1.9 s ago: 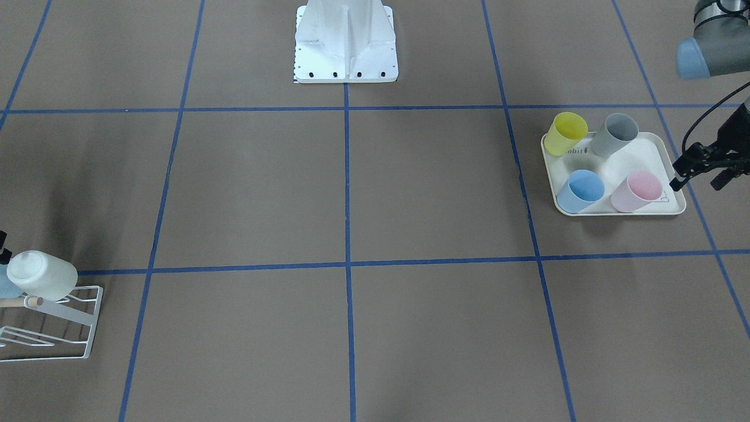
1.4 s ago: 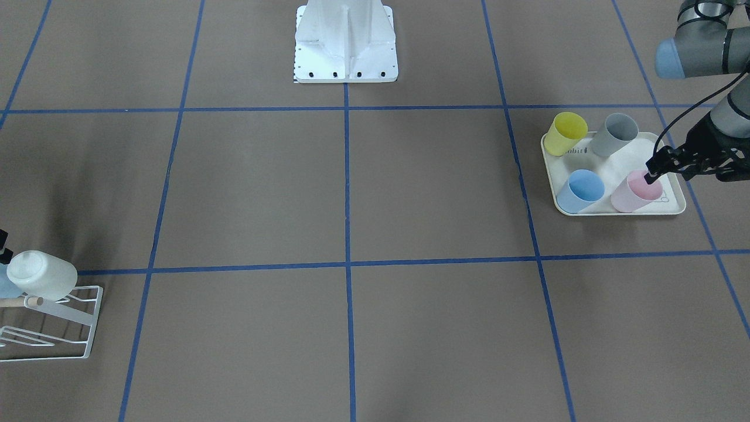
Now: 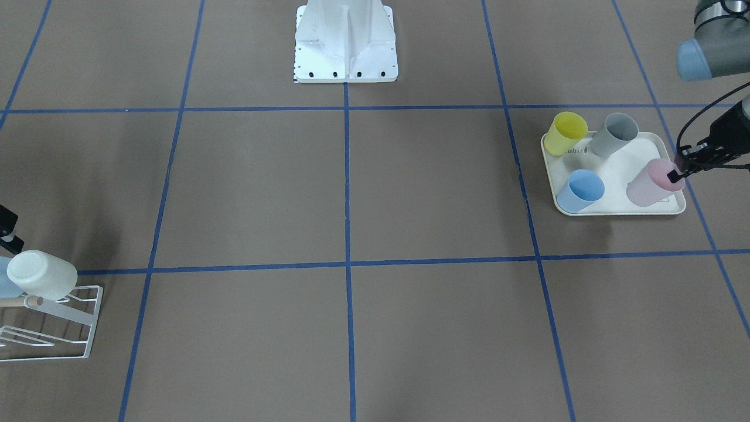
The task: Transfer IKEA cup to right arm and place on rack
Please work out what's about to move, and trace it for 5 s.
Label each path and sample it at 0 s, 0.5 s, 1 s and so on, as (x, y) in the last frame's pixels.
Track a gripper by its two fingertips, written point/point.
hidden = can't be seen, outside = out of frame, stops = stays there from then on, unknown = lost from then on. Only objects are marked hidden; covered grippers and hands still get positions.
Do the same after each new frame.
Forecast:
pink cup: (653, 183) (584, 153) (515, 124) (446, 94) (397, 47) (349, 0) hidden hidden hidden hidden hidden
robot's left gripper: (673, 180)/(672, 180) (671, 167)/(670, 167) (603, 143)/(602, 143) (473, 100)/(472, 100) (383, 26)/(383, 26) outside outside outside stops
robot's right gripper: (17, 252)/outside (77, 203)/(23, 215) (162, 146)/(127, 166) (235, 78)/(217, 112) (266, 21)/(266, 66) outside/(292, 30) outside/(315, 4) outside outside outside outside

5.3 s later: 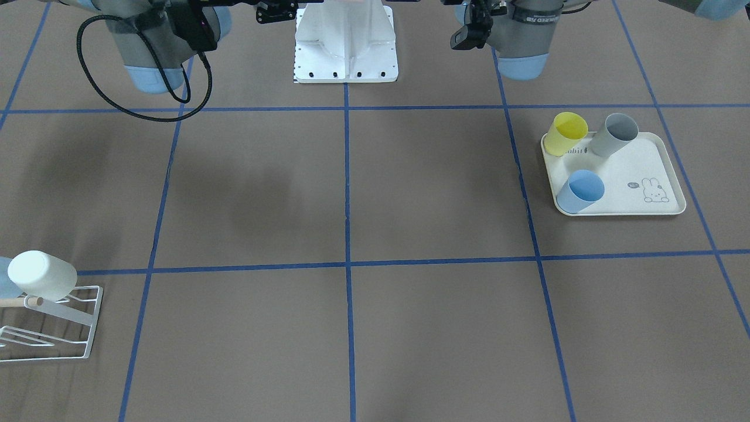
robot's left gripper: outside (404, 51)/(414, 25) (483, 127)/(478, 110) (510, 159)/(494, 150) (518, 164)/(502, 157) stops
robot's right gripper: outside (242, 25)/(247, 63) (139, 124)/(129, 151) outside outside outside outside outside outside outside outside

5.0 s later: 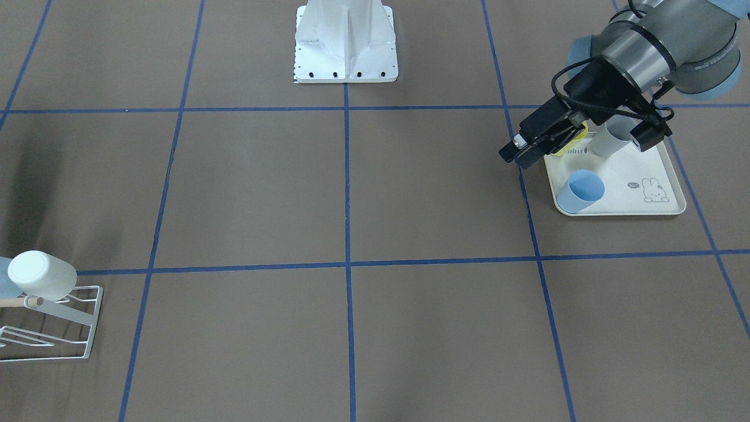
robot's left gripper: (520, 165)/(504, 157) (521, 166)/(504, 159) (521, 167)/(504, 160) (520, 167)/(504, 160) (535, 173)/(517, 164) (599, 180)/(567, 170) (667, 166)/(626, 160) (691, 136)/(650, 132) (679, 133)/(640, 127) (657, 134)/(621, 127) (629, 137)/(617, 135)

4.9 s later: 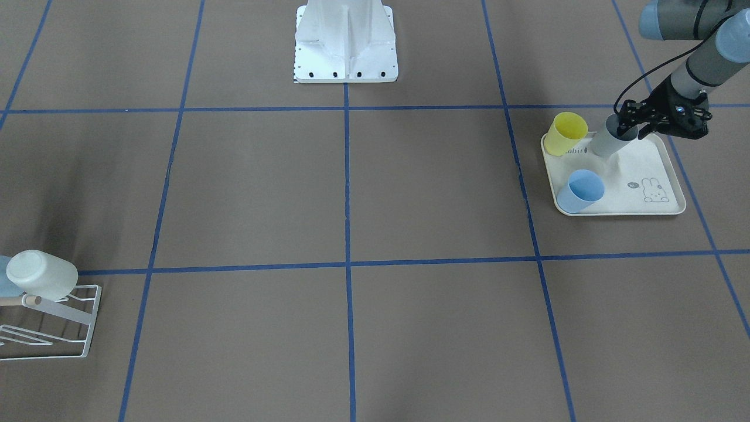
grey cup: (613, 135) (626, 137) (640, 139) (606, 131) (524, 113) (442, 95) (387, 70) (365, 34) (353, 11) (351, 4) (346, 2)
robot's left gripper: (640, 137)/(617, 133) (617, 129)/(615, 129) (653, 136)/(651, 135) (642, 147)/(640, 147) (543, 140)/(541, 140) (422, 109)/(421, 108) (381, 76)/(381, 75) (348, 27)/(348, 26) outside outside outside
robot's right gripper: outside outside (14, 264)/outside (108, 234)/(58, 241) (187, 175)/(155, 190) (230, 91)/(212, 125) (261, 25)/(257, 74) outside/(292, 37) outside/(310, 25) outside/(321, 19) outside/(325, 17)

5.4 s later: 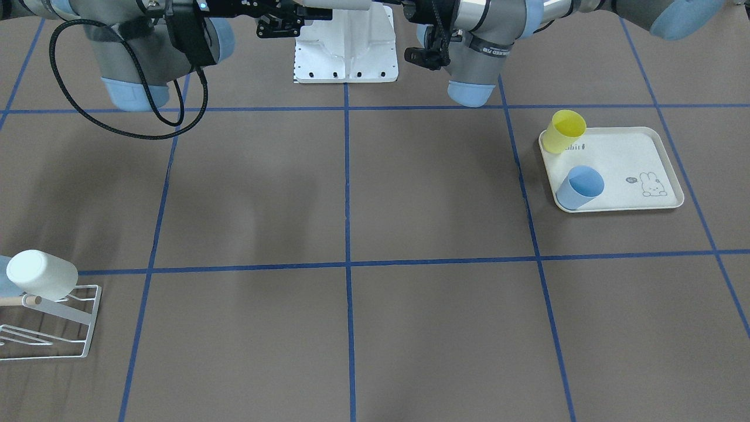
grey cup: (342, 0) (338, 1) (303, 40) (230, 129) hidden hidden hidden (0, 332) (0, 333) (1, 335) (8, 337)
robot's left gripper: outside outside (386, 46)/(411, 31) (447, 118)/(470, 96) (484, 172)/(482, 153) (532, 203)/(512, 189) (543, 210)/(522, 199) (544, 210)/(522, 200) (548, 209)/(526, 199) (548, 210)/(527, 200) (555, 206)/(534, 196)
robot's right gripper: outside/(329, 13) outside/(330, 9) (304, 1)/(306, 43) (198, 142)/(186, 171) (50, 246)/(12, 261) outside outside outside outside outside outside

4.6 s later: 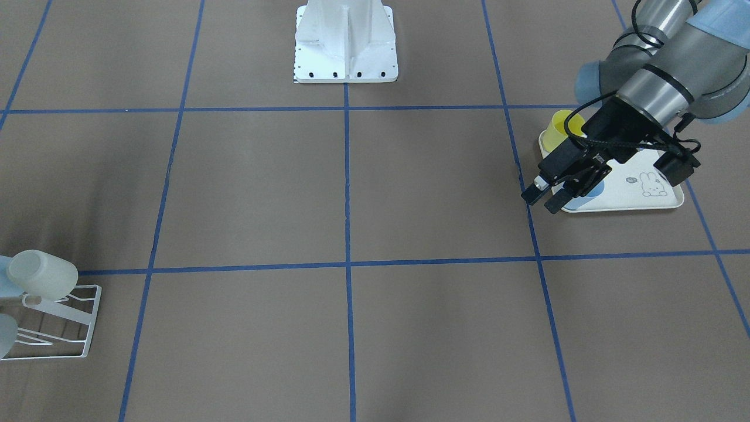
grey cup: (1, 335) (9, 337) (16, 339) (22, 341) stops
yellow cup: (562, 131) (562, 131) (562, 131) (562, 131) (562, 131) (562, 131) (562, 131) (561, 131) (543, 125) (509, 113) (476, 101)
robot's left gripper: (548, 210)/(527, 200) (560, 203)/(538, 193) (618, 193)/(586, 181) (661, 159)/(621, 152) (624, 136)/(588, 134) (591, 128)/(557, 127) (597, 122)/(564, 122) (589, 124)/(570, 124) (571, 116)/(570, 116) (574, 106)/(573, 106) (504, 100)/(503, 100)
robot's right gripper: outside outside outside outside outside (2, 335)/outside (3, 333)/outside (5, 330)/outside (6, 329)/outside (109, 286)/(58, 282) (249, 156)/(206, 160)

